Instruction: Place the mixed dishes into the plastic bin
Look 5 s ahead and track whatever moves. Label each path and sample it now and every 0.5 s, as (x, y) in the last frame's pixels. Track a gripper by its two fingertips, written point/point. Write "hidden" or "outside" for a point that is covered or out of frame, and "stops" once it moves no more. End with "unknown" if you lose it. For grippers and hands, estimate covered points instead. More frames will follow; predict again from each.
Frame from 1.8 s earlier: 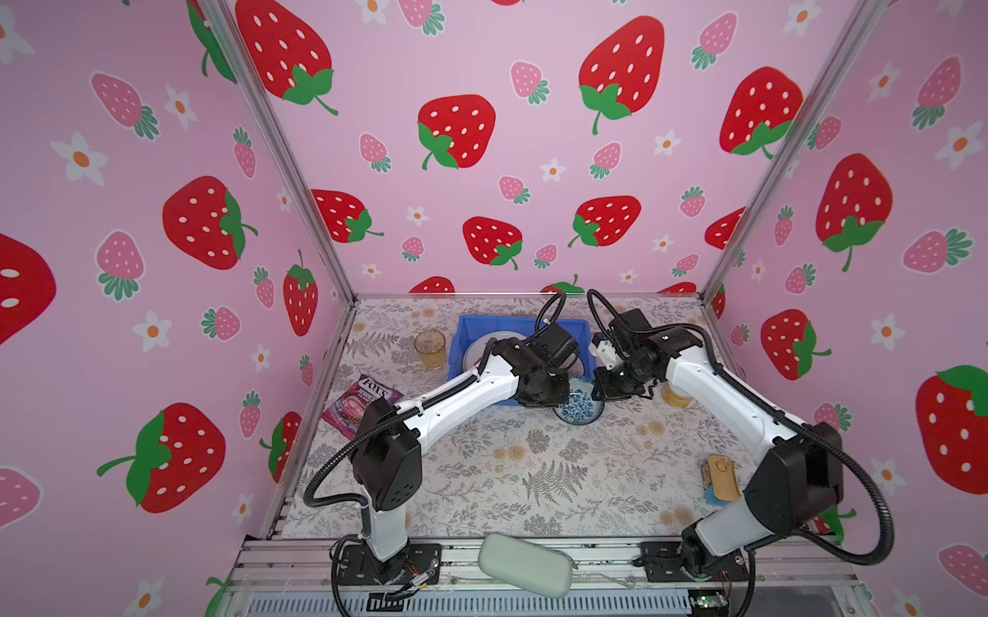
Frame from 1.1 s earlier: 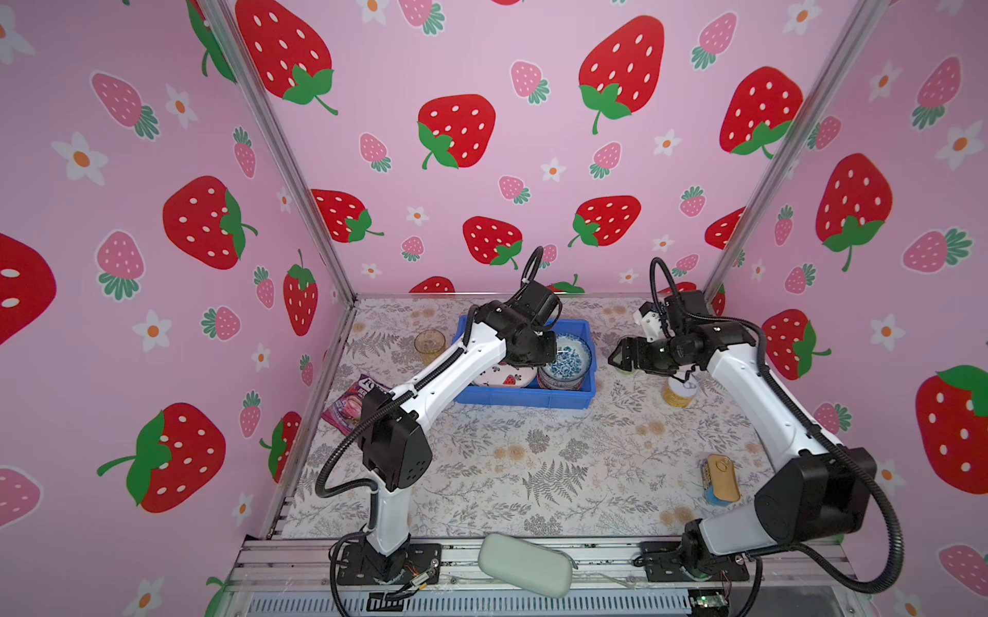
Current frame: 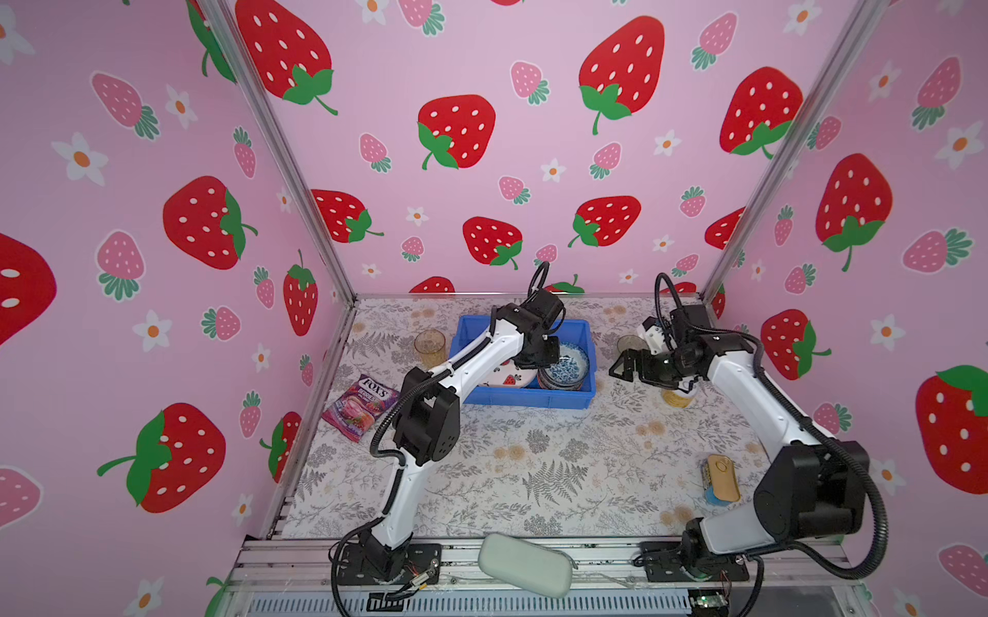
green translucent cup: (628, 355) (628, 355) (628, 355) (628, 355) (628, 355) (628, 355) (628, 355) (628, 355) (629, 350) (630, 339) (622, 312)
robot's left gripper: (545, 364)/(549, 364) (543, 363)/(558, 362) (539, 356)/(570, 353) (523, 350)/(561, 345) (480, 366)/(517, 358) (460, 375)/(496, 363) stops
robot's right gripper: (611, 372)/(641, 380) (610, 372)/(639, 380) (613, 371)/(642, 379) (623, 359)/(654, 367) (640, 342)/(671, 349) (640, 344)/(662, 350) (641, 349)/(655, 352) (642, 349)/(649, 351) (646, 347)/(647, 347) (651, 341)/(652, 341) (645, 306)/(646, 306)

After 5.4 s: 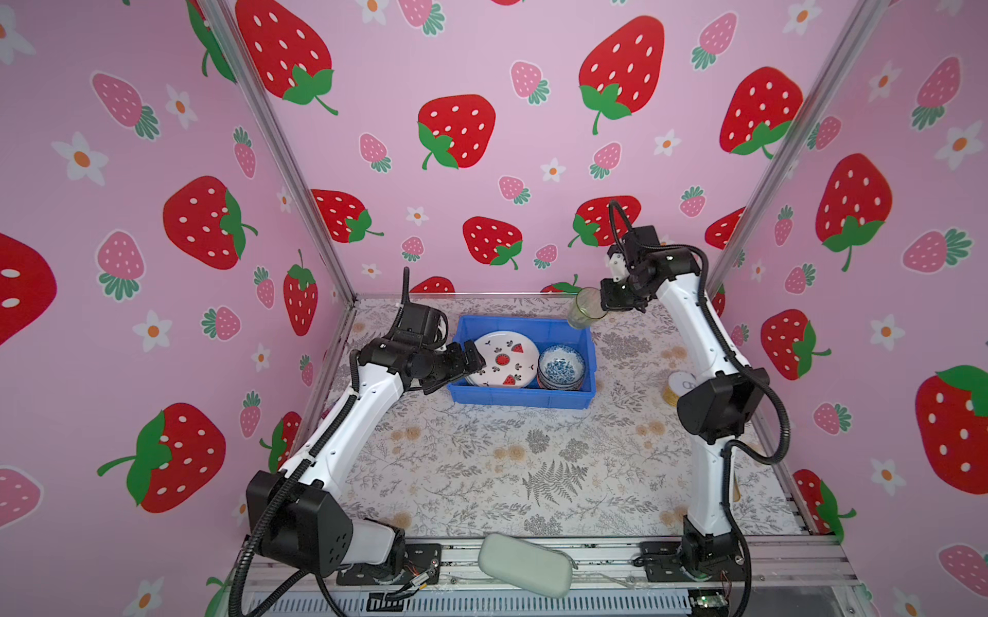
green translucent cup: (585, 307) (574, 318) (568, 326) (567, 332) stops
robot's left gripper: (450, 378)/(484, 362) (447, 379)/(480, 364) (444, 381)/(477, 365) (443, 381)/(476, 365) (441, 383)/(474, 367) (437, 385)/(470, 368) (406, 364)/(439, 344) (394, 353)/(423, 334) (404, 347)/(424, 334) (412, 350)/(423, 343) (417, 356)/(420, 355)
robot's right gripper: (605, 304)/(606, 304) (584, 318)/(585, 318) (582, 321)/(583, 321) (578, 331)/(579, 331) (576, 332)/(582, 332) (571, 330)/(585, 330) (595, 306)/(629, 307) (631, 343)/(666, 349) stops

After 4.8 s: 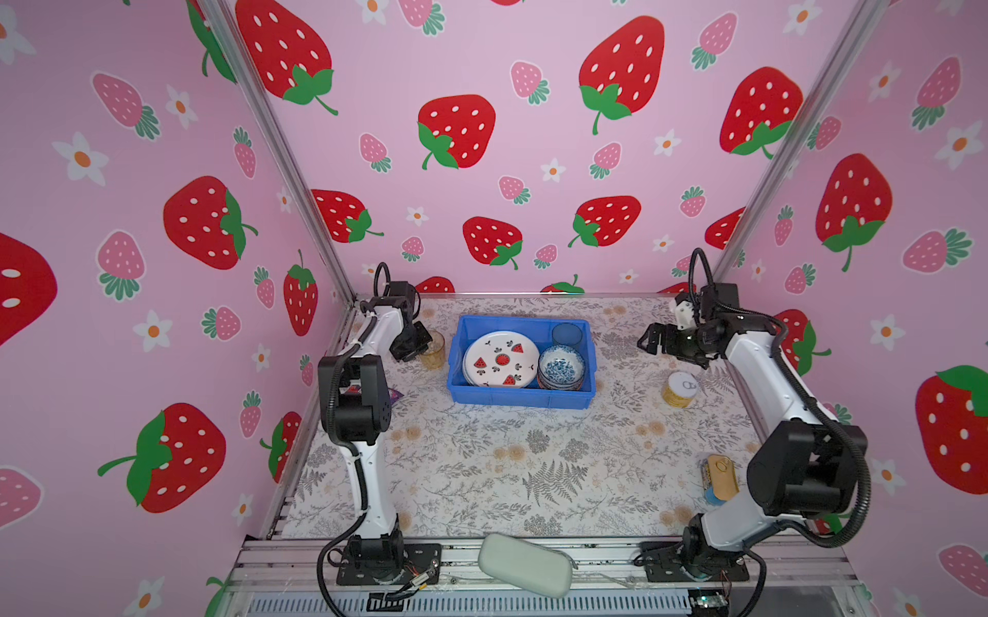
amber translucent cup: (431, 349) (428, 346) (440, 333) (492, 335) (500, 340) (507, 345) stops
robot's left gripper: (415, 357)/(422, 353) (414, 355)/(416, 354) (424, 341)/(425, 340) (475, 339)/(477, 339) (489, 342)/(491, 342) (493, 346)/(494, 346) (495, 346)/(497, 345) (497, 347)/(498, 346) (495, 348)/(497, 347) (494, 342)/(502, 340) (487, 337)/(506, 330)
robot's right gripper: (640, 343)/(672, 353) (636, 341)/(666, 351) (618, 324)/(649, 328) (553, 324)/(583, 320) (529, 329)/(555, 325) (516, 328)/(535, 324) (517, 334)/(529, 331) stops

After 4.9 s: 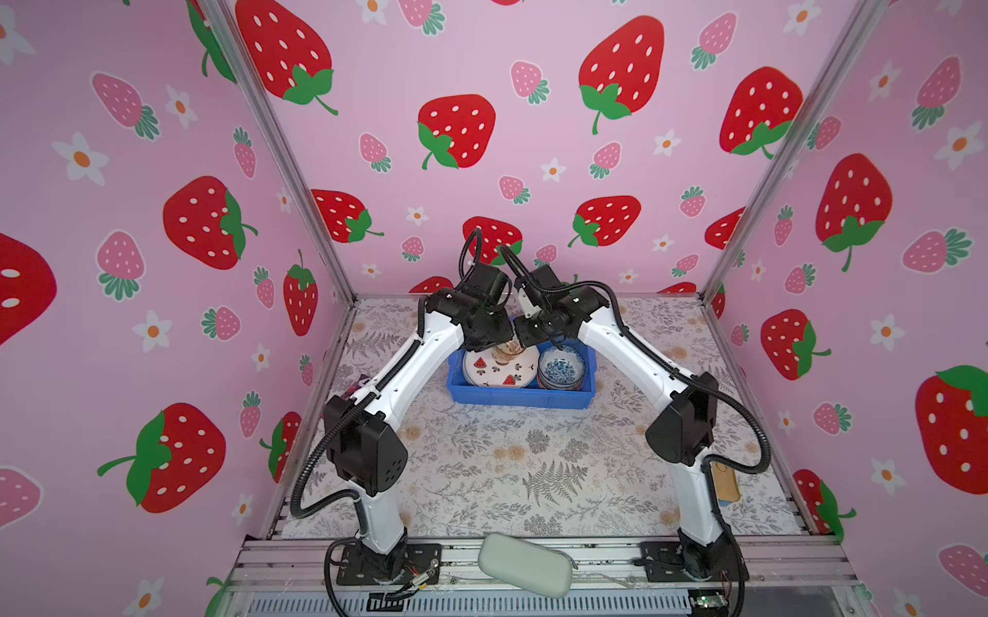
amber translucent cup: (508, 347) (526, 332) (576, 301) (573, 307) (573, 315) (573, 319) (573, 322) (572, 325) stops
robot's left gripper: (491, 340)/(506, 335) (446, 329)/(476, 313) (418, 346)/(448, 327) (423, 348)/(452, 329) (425, 349)/(453, 331) (426, 349)/(454, 331) (427, 347)/(455, 329) (428, 347)/(456, 329) (428, 348)/(456, 330) (423, 351)/(456, 330) (420, 356)/(454, 346)
robot's right gripper: (522, 334)/(523, 334) (544, 324)/(545, 324) (591, 299)/(592, 299) (592, 302)/(593, 302) (590, 311)/(591, 311) (591, 313)/(592, 313) (591, 316)/(592, 316) (586, 325)/(587, 325) (578, 325)/(590, 324) (584, 302)/(604, 302) (639, 313)/(677, 320)

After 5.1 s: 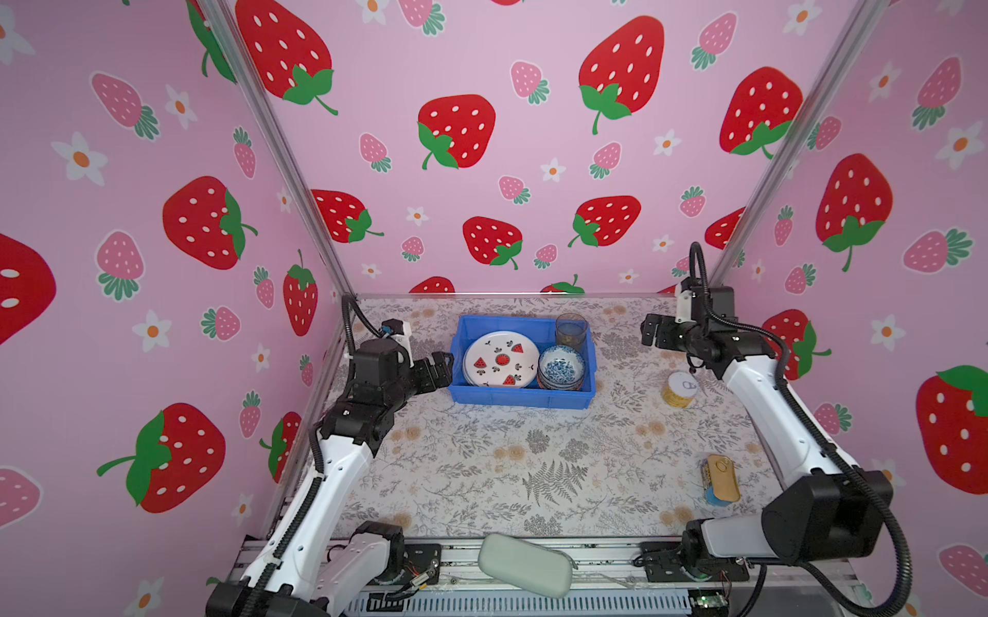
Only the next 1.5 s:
robot's left gripper: (416, 363)/(451, 356) (390, 380)/(429, 376) (386, 389)/(423, 384) (393, 381)/(429, 378)
robot's right gripper: (643, 324)/(682, 332) (645, 355)/(683, 359) (655, 362)/(693, 366) (647, 382)/(684, 384)

